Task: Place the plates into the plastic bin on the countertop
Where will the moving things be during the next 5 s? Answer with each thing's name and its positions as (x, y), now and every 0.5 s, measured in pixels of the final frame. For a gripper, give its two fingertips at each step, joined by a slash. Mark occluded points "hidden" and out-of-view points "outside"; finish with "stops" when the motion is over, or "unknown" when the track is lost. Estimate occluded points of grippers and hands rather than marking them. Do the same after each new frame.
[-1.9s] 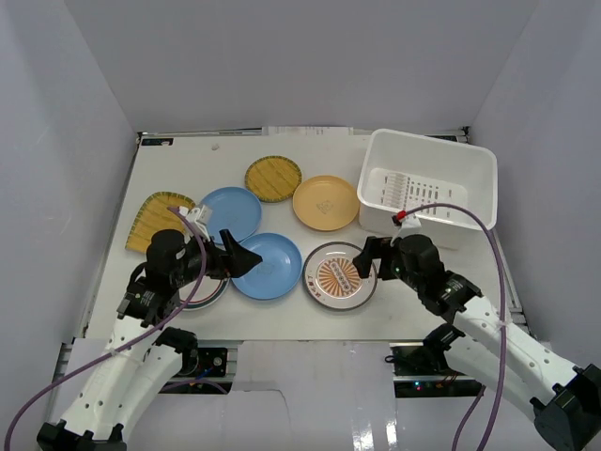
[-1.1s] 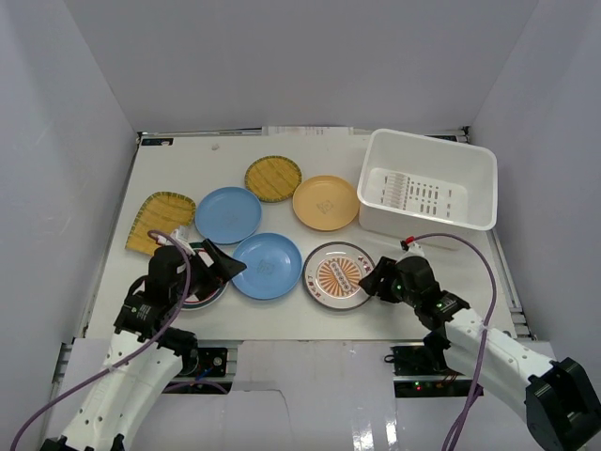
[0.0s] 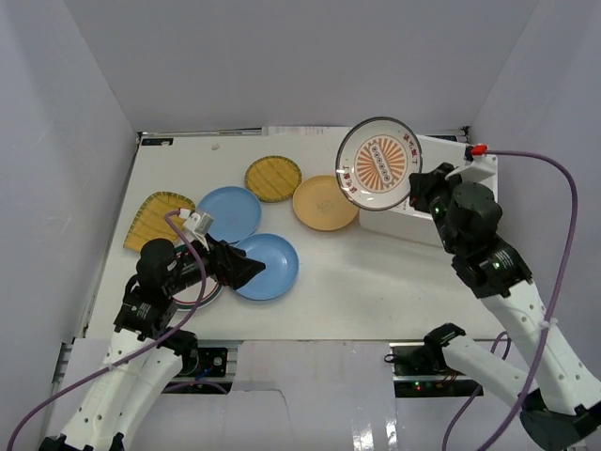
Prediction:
orange sunburst patterned plate: (378, 163) (403, 188) (413, 197) stops
white plate with green and red rim: (190, 276) (190, 276) (190, 276) (190, 276) (190, 276) (190, 276) (190, 276) (200, 274) (269, 213) (383, 169) (416, 192)
robot's left gripper: (246, 252)/(264, 263) (245, 250)/(263, 264) (244, 249)/(262, 262) (213, 221)/(240, 224) (186, 199)/(216, 202) (184, 210)/(213, 214) (195, 215)/(224, 218) (195, 211)/(224, 211) (188, 191)/(218, 186) (209, 222)/(236, 216) (208, 249)/(234, 239)
robot's right gripper: (414, 174)/(414, 174) (447, 185)/(447, 185) (427, 183)/(455, 199) (291, 277)/(306, 275) (215, 300)/(226, 299) (210, 296)/(223, 299) (218, 287)/(221, 288) (229, 289)/(229, 289) (279, 230)/(279, 230) (442, 174)/(442, 174) (439, 199)/(443, 203)

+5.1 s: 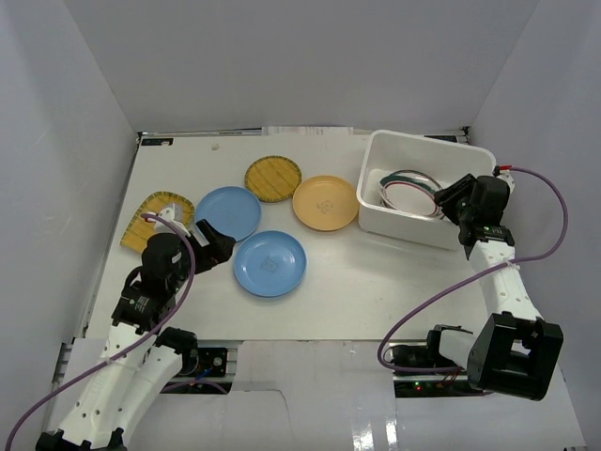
white plate with green and red rim: (413, 196) (422, 199) (425, 199) (425, 199) (425, 199) (425, 199) (425, 199) (425, 199) (426, 200) (427, 202) (430, 205)
round woven bamboo plate: (273, 179) (273, 179) (273, 179) (272, 179) (268, 179) (269, 168) (300, 133) (403, 155) (418, 193) (418, 204) (427, 204)
robot's left gripper: (207, 248)/(233, 239) (203, 237)/(231, 231) (206, 234)/(234, 231) (214, 236)/(241, 233) (218, 236)/(245, 234) (216, 236)/(244, 234) (215, 237)/(241, 228) (195, 255)/(211, 232) (174, 273)/(183, 244) (173, 269)/(176, 241) (172, 255)/(170, 229)
robot's right gripper: (437, 193)/(446, 203) (408, 166)/(422, 173) (286, 157)/(295, 155) (293, 164)/(314, 160) (285, 174)/(295, 173) (287, 158)/(288, 158) (305, 122)/(306, 122) (441, 174)/(442, 174) (443, 197)/(444, 198) (428, 188)/(445, 206) (412, 199)/(432, 209)

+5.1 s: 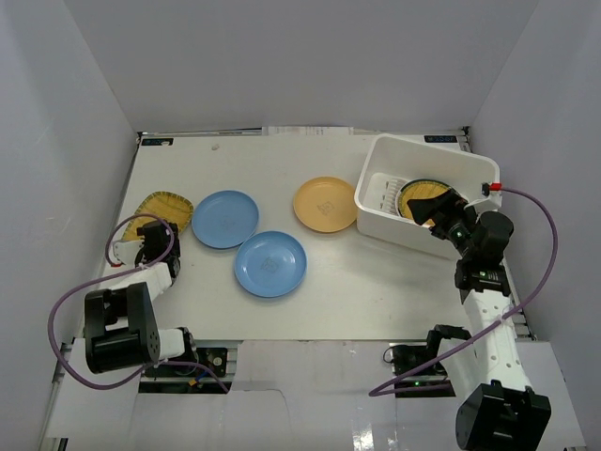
fan-shaped woven bamboo plate: (156, 223) (157, 222) (163, 212) (199, 189) (258, 211) (270, 211) (388, 166) (402, 194) (392, 196) stops
blue plastic plate: (270, 263) (273, 266) (279, 271) (279, 271) (279, 271) (279, 271) (279, 271) (279, 271) (279, 271) (280, 270) (297, 259)
blue plastic plate: (225, 219) (231, 219) (243, 218) (243, 218) (243, 218) (243, 218) (243, 218) (243, 218) (242, 217) (234, 207) (230, 187)
robot's left gripper: (171, 253)/(169, 228) (160, 243)/(160, 242) (141, 231)/(141, 231) (179, 206)/(179, 206) (227, 216)/(227, 216) (229, 213)/(233, 206) (219, 217)/(229, 202) (206, 250)/(218, 230) (206, 243)/(215, 228) (209, 230)/(209, 230) (196, 209)/(196, 209)
robot's right gripper: (410, 200)/(430, 210) (389, 209)/(409, 214) (341, 226)/(360, 220) (303, 219)/(321, 210) (290, 208)/(308, 202) (300, 204)/(300, 204) (419, 161)/(420, 162) (436, 200)/(442, 209) (375, 189)/(399, 195) (305, 284)/(325, 278) (324, 244)/(324, 244)

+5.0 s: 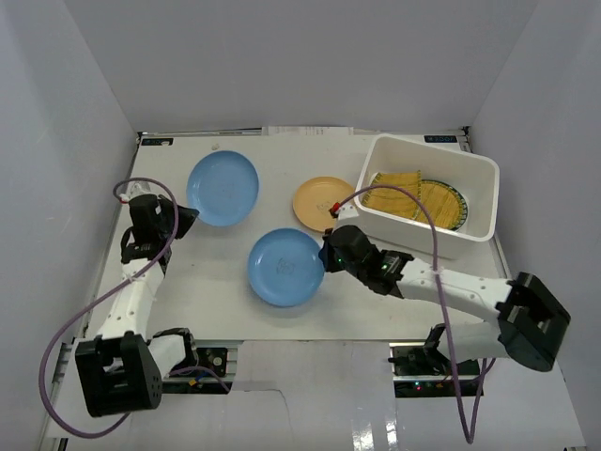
blue plastic plate: (286, 267) (402, 177) (401, 191) (397, 194) (395, 194) (395, 194) (395, 194) (395, 194) hidden hidden hidden
blue plastic plate: (223, 188) (303, 183) (374, 179) (416, 174) (408, 188) (397, 193) stops
orange plastic plate: (326, 204) (326, 204) (326, 204) (326, 204) (326, 204) (326, 203) (324, 200) (299, 190) (299, 182) (309, 188) (365, 163)
robot's left gripper: (196, 211)/(196, 211) (260, 187)/(260, 187) (333, 178)/(333, 178) (378, 169)/(378, 169) (366, 169)/(391, 165) (282, 172)/(301, 162) (294, 205)/(294, 205) (264, 192)/(264, 192) (261, 196)/(261, 196) (268, 195)/(268, 195) (264, 201)/(286, 198)
robot's right gripper: (321, 252)/(321, 252) (453, 169)/(453, 169) (441, 187)/(462, 201) (470, 164)/(472, 164) (447, 177)/(453, 180) (433, 193)/(441, 196) (422, 202)/(429, 204) (345, 220)/(369, 217) (322, 220)/(346, 213) (336, 193)/(366, 187) (367, 175)/(368, 175)

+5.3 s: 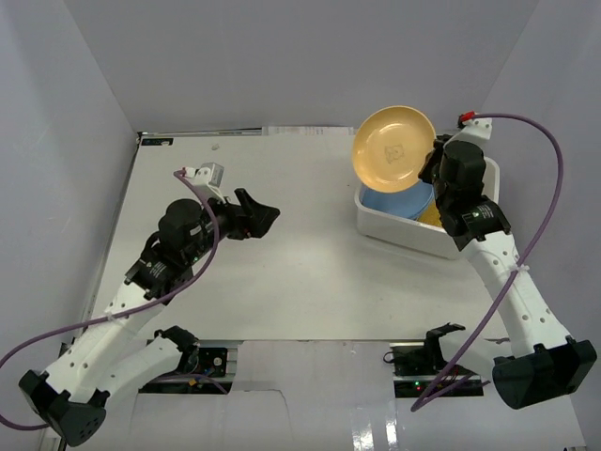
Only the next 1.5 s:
orange plastic plate: (394, 149) (412, 164) (405, 181) (399, 193)
robot's left gripper: (251, 208)/(277, 209) (239, 222)/(267, 224) (234, 214)/(263, 217) (213, 216)/(239, 221)
robot's right gripper: (430, 156)/(430, 156) (435, 179)/(439, 181) (418, 164)/(450, 174) (410, 218)/(435, 210)

